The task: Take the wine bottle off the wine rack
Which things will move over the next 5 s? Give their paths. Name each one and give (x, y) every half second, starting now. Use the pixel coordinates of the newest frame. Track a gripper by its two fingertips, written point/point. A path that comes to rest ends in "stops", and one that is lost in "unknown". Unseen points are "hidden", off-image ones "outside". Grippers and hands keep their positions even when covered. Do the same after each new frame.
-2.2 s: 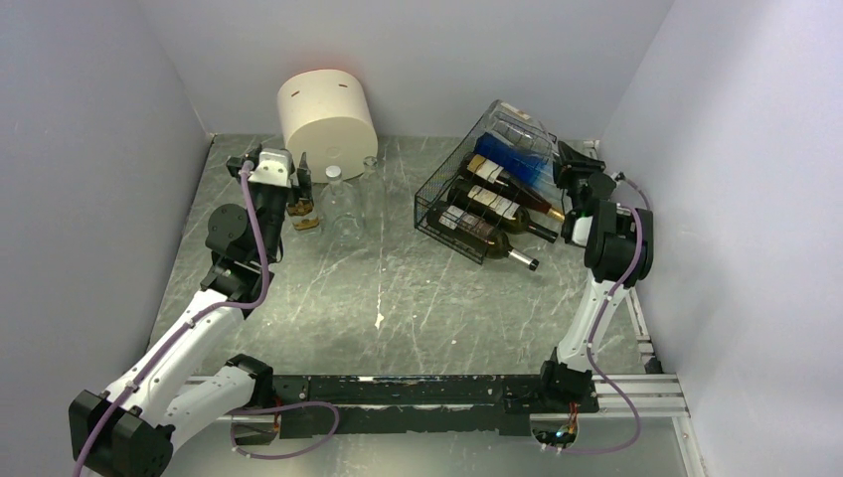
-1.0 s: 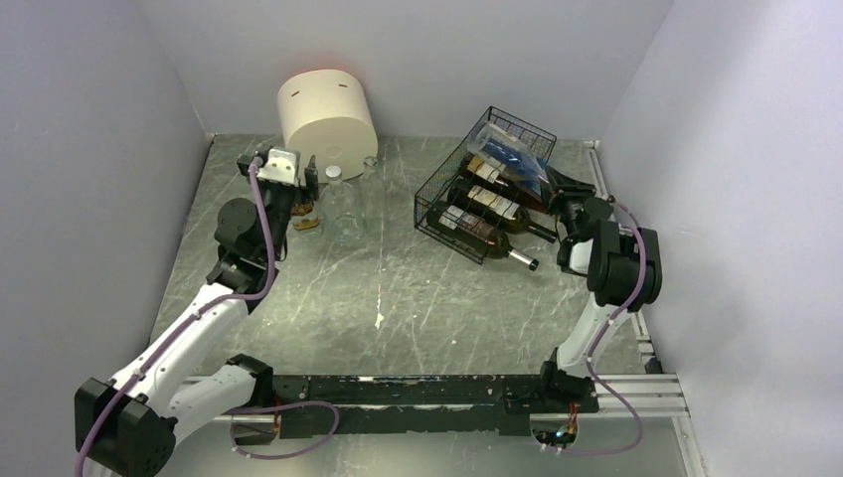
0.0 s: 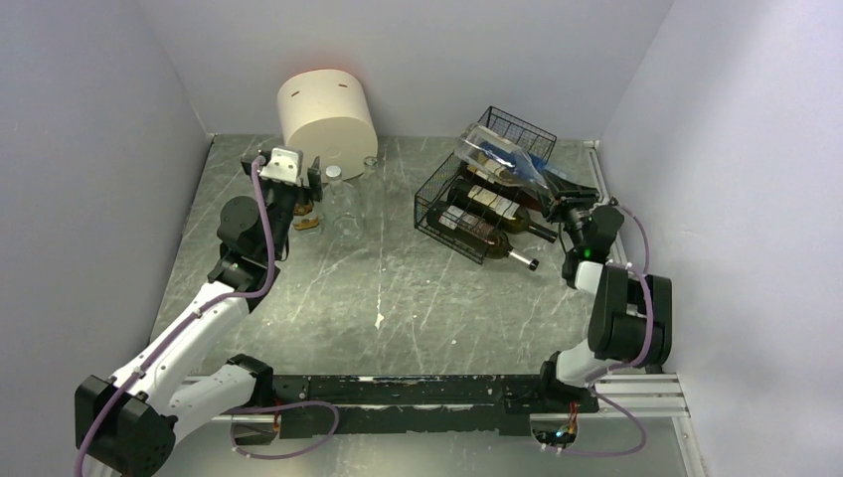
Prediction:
clear glass bottle: (502, 159) (466, 182) (429, 208) (417, 227) (407, 244) (401, 255) (400, 257) (399, 258) (391, 257) (334, 258) (259, 255)
robot's left gripper: (279, 148)/(318, 157) (281, 147)/(320, 156) (279, 146)/(318, 156) (279, 146)/(318, 155) (295, 138)/(336, 150) (322, 218)/(351, 227) (343, 228)/(372, 236) (379, 215)/(414, 233) (393, 225)/(403, 230) (322, 229)/(335, 233) (236, 224)/(250, 221)
robot's right gripper: (543, 171)/(537, 180) (508, 188)/(505, 198) (463, 191)/(466, 202) (456, 189)/(464, 197) (405, 208)/(417, 205) (390, 226)/(400, 219) (398, 207)/(430, 185) (453, 220)/(494, 203) (461, 228)/(502, 213) (454, 241)/(493, 227) (445, 232)/(484, 220)

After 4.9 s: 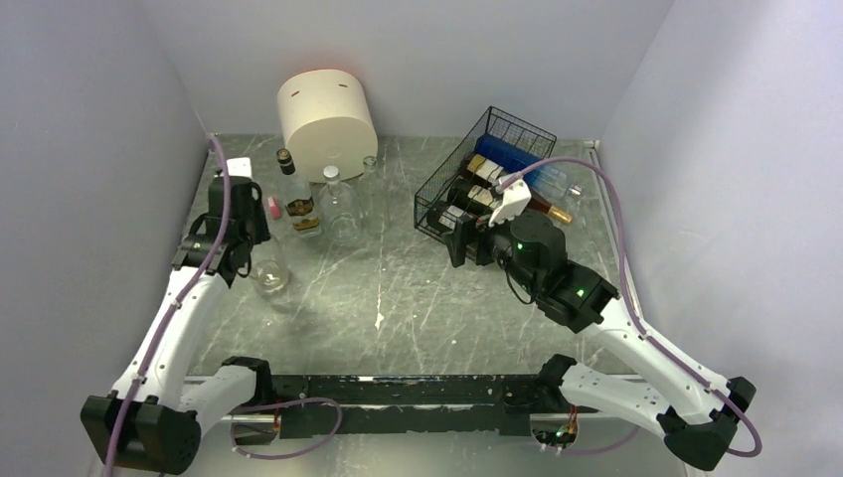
clear glass bottle: (263, 258) (261, 245) (264, 235) (266, 228) stops
robot's left gripper: (243, 226)/(257, 224) (233, 202)/(246, 198) (218, 183)/(257, 174) (212, 145)/(257, 143) (320, 110)/(348, 132) (326, 136)/(358, 165) (332, 137)/(364, 164) stops
robot's right gripper: (445, 234)/(483, 221) (449, 228)/(489, 218) (445, 228)/(485, 218) (448, 214)/(490, 207) (510, 176)/(549, 189) (545, 236)/(566, 267) (533, 253)/(538, 286) (515, 247)/(515, 274) (520, 249)/(516, 267) (515, 244)/(511, 263) (534, 255)/(529, 264)

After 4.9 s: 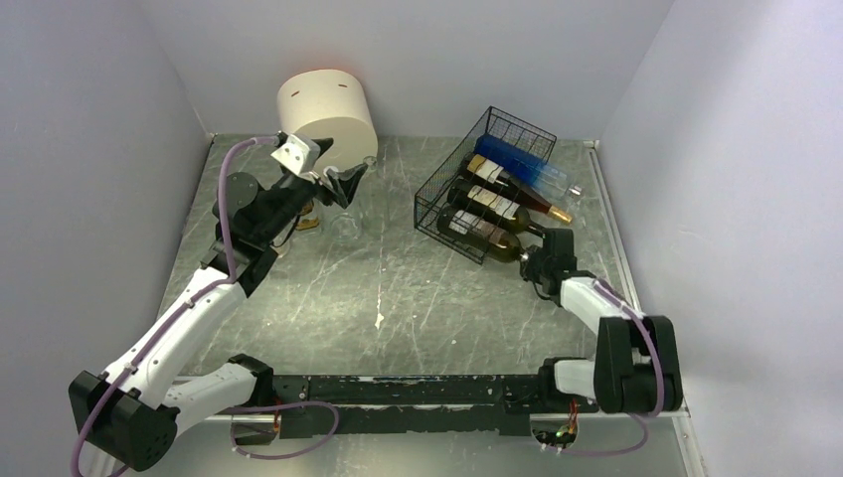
green wine bottle with brown label: (485, 236) (525, 253) (550, 260) (519, 262) (438, 267) (387, 236) (353, 225) (328, 232) (304, 229) stops
robot's left gripper: (334, 141)/(366, 164) (333, 141)/(365, 164) (327, 140)/(359, 159) (289, 136)/(325, 148) (256, 139)/(293, 144) (224, 141)/(265, 140) (214, 142)/(255, 139) (204, 144)/(244, 139) (194, 145)/(235, 138) stops
robot's right gripper: (529, 252)/(525, 262) (572, 265)/(570, 275) (594, 238)/(602, 247) (536, 220)/(547, 221) (430, 237)/(440, 231) (369, 196)/(378, 188) (334, 196)/(342, 188) (304, 201)/(312, 193) (281, 200)/(289, 191) (275, 201)/(285, 190) (276, 197)/(301, 171)

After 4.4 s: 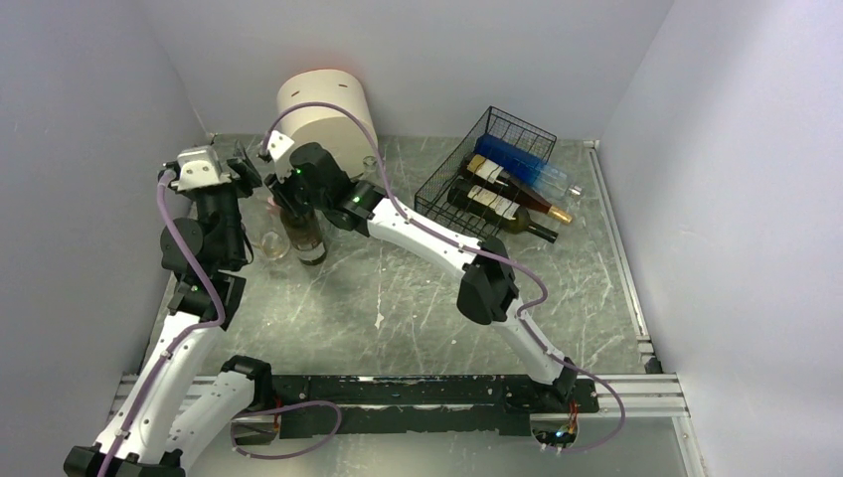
green wine bottle with cream label: (498, 208) (498, 208) (498, 208) (498, 208) (498, 208) (498, 208) (498, 208) (498, 208) (517, 223) (552, 238) (565, 238)
robot's left gripper: (195, 145)/(235, 139) (195, 145)/(235, 139) (198, 144)/(239, 138) (206, 144)/(246, 139) (211, 143)/(250, 139) (217, 143)/(254, 140) (217, 143)/(254, 141) (216, 143)/(253, 141) (219, 143)/(255, 141) stops
robot's right gripper: (276, 200)/(284, 191) (271, 199)/(296, 174) (353, 199)/(385, 169) (509, 194)/(550, 191) (560, 211)/(583, 237) (549, 226)/(552, 252) (534, 220)/(531, 241) (533, 219)/(529, 232) (553, 233)/(549, 241) (603, 254)/(600, 263) (612, 214)/(617, 224)

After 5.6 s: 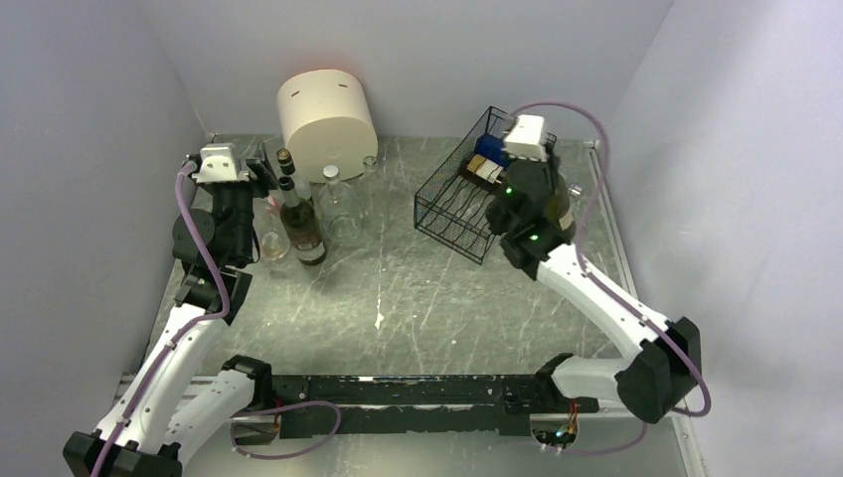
green wine bottle with cream label: (556, 206) (473, 212) (391, 218) (356, 226) (349, 228) stops
robot's left gripper: (225, 142)/(261, 141) (222, 143)/(258, 141) (220, 143)/(257, 141) (220, 143)/(257, 141) (220, 143)/(257, 141) (220, 143)/(256, 141) (220, 143)/(256, 141) (219, 143)/(257, 141) (216, 135)/(269, 135) (237, 117)/(290, 126) (239, 135)/(293, 150)
robot's right gripper: (546, 154)/(558, 155) (423, 124)/(436, 118) (350, 166)/(361, 157) (335, 190)/(344, 183) (324, 196)/(332, 188) (317, 197)/(325, 189) (312, 193)/(327, 179) (341, 165)/(370, 145) (437, 184)/(479, 169) (543, 174)/(584, 186) (566, 199)/(585, 228)

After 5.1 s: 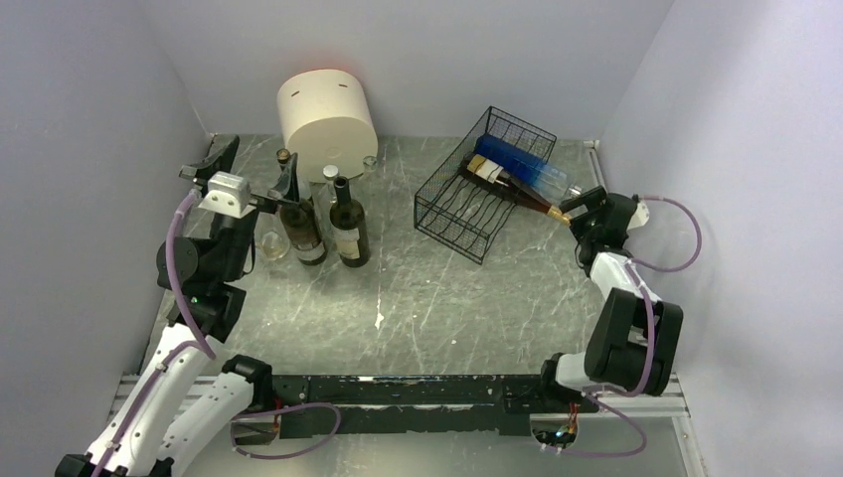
brown wine bottle with gold foil: (510, 186) (510, 186) (510, 186) (510, 186) (510, 186) (521, 194) (538, 206) (548, 213) (559, 219) (564, 226) (563, 240)
robot's left gripper: (241, 136)/(295, 152) (244, 136)/(297, 153) (248, 136)/(299, 152) (252, 136)/(302, 152) (253, 136)/(303, 152) (256, 136)/(305, 152) (259, 136)/(307, 152) (262, 136)/(309, 153) (265, 137)/(311, 154) stops
robot's right gripper: (564, 203)/(581, 232) (553, 202)/(555, 231) (554, 194)/(550, 218) (552, 188)/(545, 210) (549, 193)/(543, 208) (551, 203)/(546, 212) (578, 223)/(572, 232) (603, 226)/(599, 237) (613, 224)/(614, 237) (600, 194)/(610, 204) (582, 191)/(596, 197)

